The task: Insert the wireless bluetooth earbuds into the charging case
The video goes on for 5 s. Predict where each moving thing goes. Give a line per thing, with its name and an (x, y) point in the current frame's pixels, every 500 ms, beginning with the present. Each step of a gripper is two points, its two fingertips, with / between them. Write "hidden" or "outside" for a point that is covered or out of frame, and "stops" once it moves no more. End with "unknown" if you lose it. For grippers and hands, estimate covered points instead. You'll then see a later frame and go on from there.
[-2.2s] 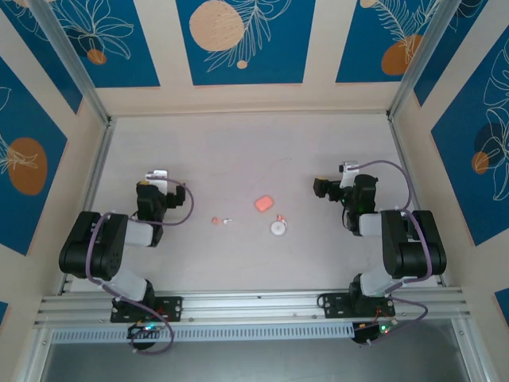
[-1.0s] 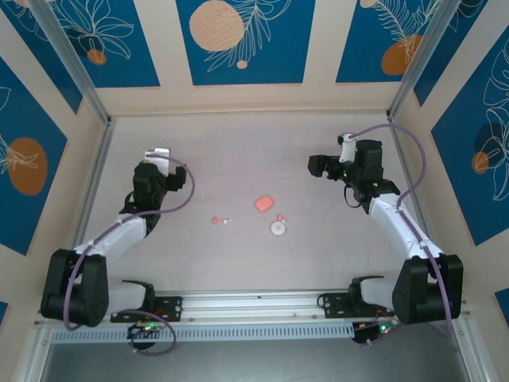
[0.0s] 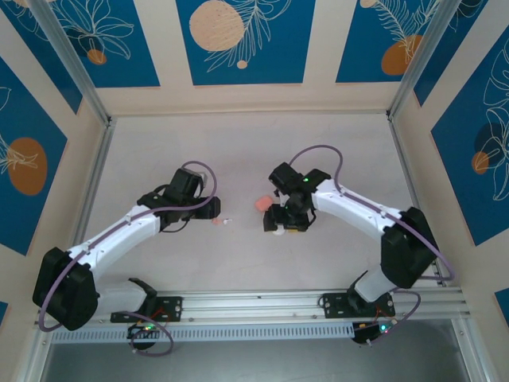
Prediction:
white round charging case: (278, 228) (278, 228) (275, 228) (274, 228) (274, 228) hidden hidden hidden hidden (254, 183) (253, 183)
robot's left gripper: (198, 206)/(216, 207) (199, 209)/(217, 209) (200, 212)/(218, 212) (202, 213)/(220, 212) (204, 213)/(221, 212) (204, 213)/(222, 213) (212, 195)/(228, 198) (237, 190)/(246, 201) (249, 186)/(256, 199) (250, 181)/(257, 191) (252, 183)/(256, 188)
robot's right gripper: (271, 230)/(289, 230) (270, 229)/(288, 229) (267, 229)/(284, 229) (266, 227)/(283, 226) (266, 230)/(282, 229) (268, 231)/(280, 229) (265, 210)/(277, 212) (260, 188)/(268, 191) (253, 183)/(260, 186) (250, 183)/(255, 186) (249, 182)/(255, 185)

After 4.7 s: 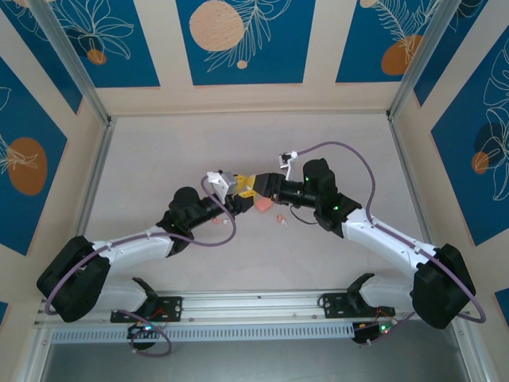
white round charging case: (253, 183) (254, 182) (263, 188) (266, 191) (269, 194) (270, 194) (270, 196) (264, 209) (257, 212) stops
robot's left gripper: (250, 180)/(257, 190) (253, 184)/(256, 188) (262, 190)/(263, 194) (270, 197)/(269, 201) (270, 197)/(269, 201) (270, 196)/(270, 200) (264, 192)/(266, 206) (257, 203)/(258, 220) (257, 210)/(258, 221) (258, 211)/(259, 219) (258, 212)/(259, 217)
robot's right gripper: (249, 183)/(255, 186) (249, 183)/(258, 186) (281, 186)/(288, 176) (278, 204)/(277, 187) (275, 200)/(274, 186) (273, 197)/(272, 190) (274, 196)/(274, 191) (268, 210)/(267, 205) (260, 214)/(259, 209) (260, 214)/(259, 209) (260, 214)/(259, 202)

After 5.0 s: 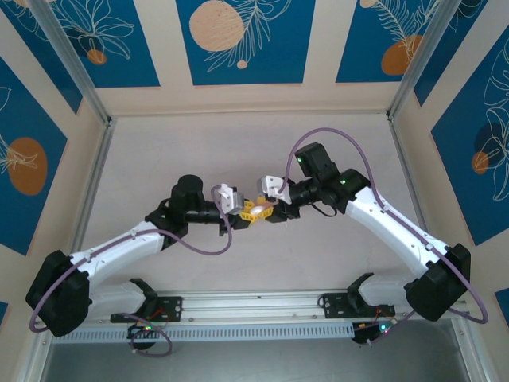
white round charging case: (257, 210) (257, 207) (241, 197) (211, 186) (185, 190) (175, 193) (173, 193) (172, 193) (172, 193) (186, 191) (210, 190)
robot's left gripper: (258, 212)/(259, 217) (257, 210)/(257, 215) (242, 201)/(244, 205) (211, 188)/(214, 190) (185, 193)/(189, 194) (173, 197)/(177, 196) (173, 197)/(176, 196) (172, 196)/(176, 196) (172, 196)/(176, 196) (183, 195)/(186, 196) (218, 201)/(221, 203)
robot's right gripper: (260, 214)/(259, 202) (265, 203)/(265, 191) (265, 195)/(266, 183) (253, 212)/(253, 201) (234, 217)/(232, 208) (227, 222)/(226, 214) (227, 225)/(226, 216) (227, 225)/(226, 218) (226, 224)/(226, 218) (230, 221)/(231, 217) (252, 203)/(254, 200)

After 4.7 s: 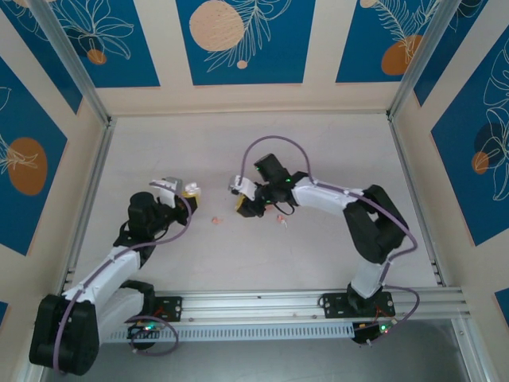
white round charging case: (192, 190) (222, 189) (251, 188) (264, 187) (264, 185) (264, 185) (263, 185) (262, 185) (262, 185) (262, 184) (245, 180)
white earbud: hidden hidden (271, 185) (269, 184) (265, 184) (264, 183) (264, 183) (263, 190) (260, 202) (258, 214) hidden
robot's left gripper: (194, 194)/(197, 195) (234, 201)/(236, 204) (261, 194)/(263, 197) (266, 190)/(268, 194) (266, 189)/(268, 192) (266, 189)/(268, 192) (265, 189)/(267, 192) (265, 189)/(267, 193) (265, 190)/(267, 194) (264, 189)/(266, 192) (251, 184)/(254, 187)
robot's right gripper: (237, 211)/(238, 207) (263, 194)/(265, 191) (272, 184)/(275, 180) (270, 183)/(272, 179) (264, 186)/(266, 182) (264, 183)/(266, 179) (264, 184)/(266, 180) (263, 187)/(266, 181) (262, 190)/(266, 182) (260, 190)/(266, 180) (269, 178)/(277, 176)

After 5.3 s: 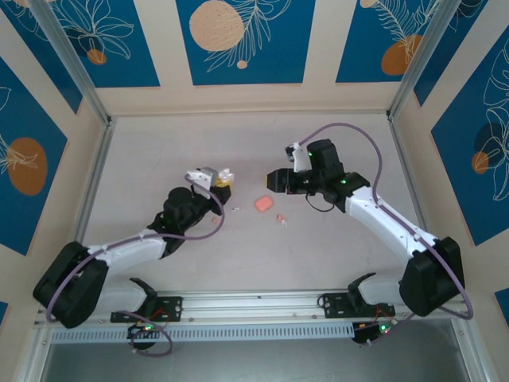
white round charging case: (226, 177) (188, 184) (177, 194) (173, 196) (173, 196) (174, 196) (179, 195) (204, 196) (233, 197) (250, 193) (268, 189)
white earbud: (235, 208) (235, 208) (235, 208) hidden hidden hidden hidden hidden hidden hidden (269, 185)
robot's left gripper: (227, 180)/(230, 182) (189, 187)/(193, 187) (177, 197)/(180, 197) (175, 199)/(178, 198) (175, 199)/(179, 199) (176, 200)/(179, 199) (178, 199)/(181, 199) (198, 194)/(201, 195) (240, 200)/(242, 202) (268, 195)/(269, 198) (271, 193)/(272, 197)
robot's right gripper: (266, 182)/(275, 182) (245, 192)/(249, 183) (234, 208)/(231, 198) (235, 214)/(232, 206) (233, 213)/(230, 206) (233, 212)/(232, 208) (233, 209)/(232, 208) (238, 194)/(238, 193) (258, 190)/(258, 189) (269, 185)/(270, 183) (271, 183)/(271, 182)

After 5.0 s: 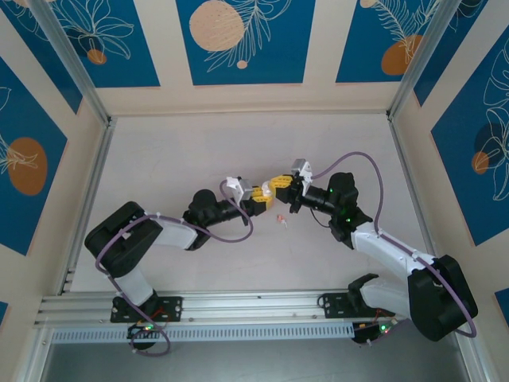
robot's right gripper: (271, 183)/(271, 182) (271, 183)/(271, 181) (270, 181)/(271, 180) (267, 183)/(268, 182) (268, 182)/(269, 181) (269, 189)/(271, 185) (268, 193)/(271, 186) (267, 192)/(273, 179) (273, 177)/(281, 168) (284, 177)/(289, 178) (280, 181)/(283, 182)

